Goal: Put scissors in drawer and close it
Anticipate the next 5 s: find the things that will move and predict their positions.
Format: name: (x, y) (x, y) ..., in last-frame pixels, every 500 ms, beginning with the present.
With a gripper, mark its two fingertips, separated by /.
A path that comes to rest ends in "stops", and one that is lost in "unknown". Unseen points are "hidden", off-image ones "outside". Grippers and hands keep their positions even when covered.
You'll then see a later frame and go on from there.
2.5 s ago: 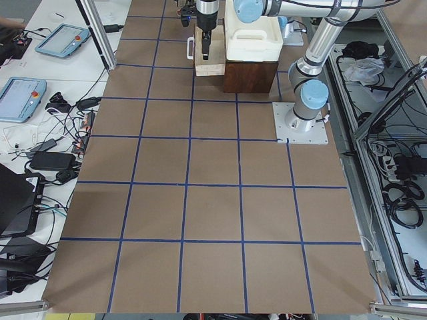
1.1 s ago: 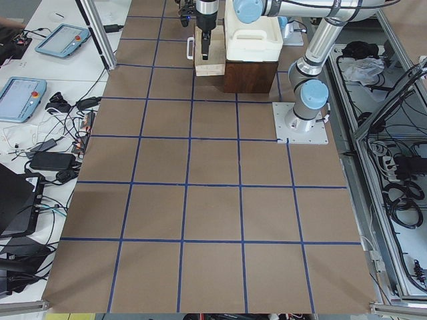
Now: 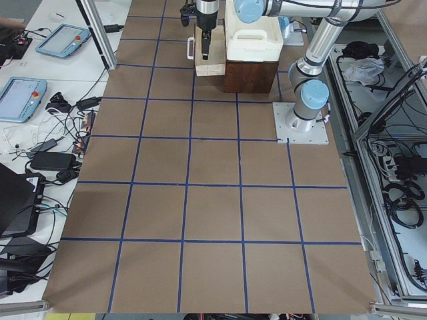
orange-handled scissors: hidden hidden hidden hidden (208, 43) (208, 45) (208, 46) (208, 52) (207, 55) stops
robot's right gripper: outside outside (209, 5)/(203, 5) (213, 27)/(207, 28) (214, 38)/(209, 39) (216, 39)/(210, 40) (216, 40)/(210, 41) (216, 41)/(209, 42) (215, 35)/(204, 35) (204, 6)/(193, 3) outside

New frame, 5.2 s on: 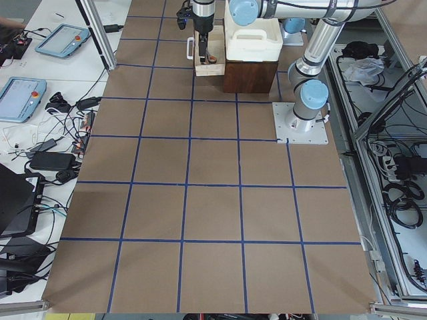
robot's left gripper: (203, 62)/(204, 48) (201, 63)/(202, 49) (190, 60)/(191, 46) (180, 58)/(180, 45) (176, 60)/(176, 47) (179, 63)/(177, 51) (181, 63)/(178, 52) (184, 65)/(181, 54) (187, 65)/(184, 54) (189, 63)/(186, 52) (192, 62)/(188, 52)

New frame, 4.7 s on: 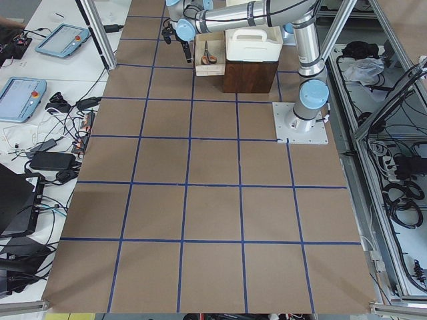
orange-handled scissors: (207, 55) (209, 55) (210, 55) (211, 55) (214, 55) (215, 55) (216, 55) (217, 55) (219, 55) hidden hidden
wooden drawer with white handle: (209, 51) (210, 51) (211, 51) (212, 51) (216, 51) (217, 51) (218, 51) (219, 51) (221, 51) (223, 51) (227, 51)
robot's left gripper: (190, 62)/(186, 52) (193, 62)/(189, 52) (192, 63)/(189, 53) (193, 63)/(189, 53) (196, 62)/(192, 52) (200, 63)/(196, 54) (200, 62)/(196, 53) (198, 62)/(194, 52) (201, 63)/(197, 53) (205, 63)/(201, 54) (209, 63)/(205, 55)

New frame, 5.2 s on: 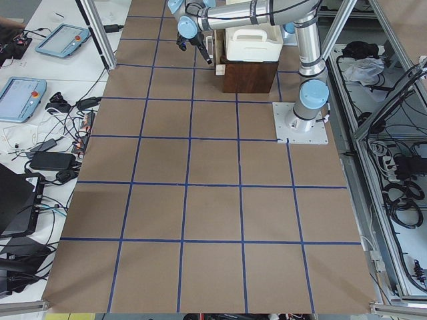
wooden drawer with white handle: (229, 51) (232, 51) (235, 51) (236, 51) stops
robot's left gripper: (211, 63)/(207, 55) (215, 63)/(211, 55) (218, 63)/(214, 55) (219, 63)/(215, 56) (220, 63)/(215, 56) (221, 63)/(216, 56) (221, 63)/(217, 56) (221, 62)/(217, 55) (214, 62)/(210, 54) (202, 56)/(198, 47) (187, 53)/(186, 40)

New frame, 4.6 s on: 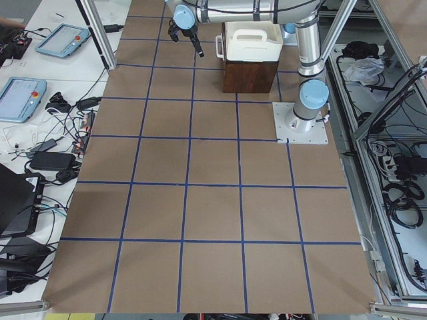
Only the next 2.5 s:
robot's left gripper: (201, 56)/(197, 46) (186, 52)/(185, 40) (179, 54)/(179, 41) (179, 58)/(180, 44) (190, 61)/(190, 48) (192, 60)/(192, 47)

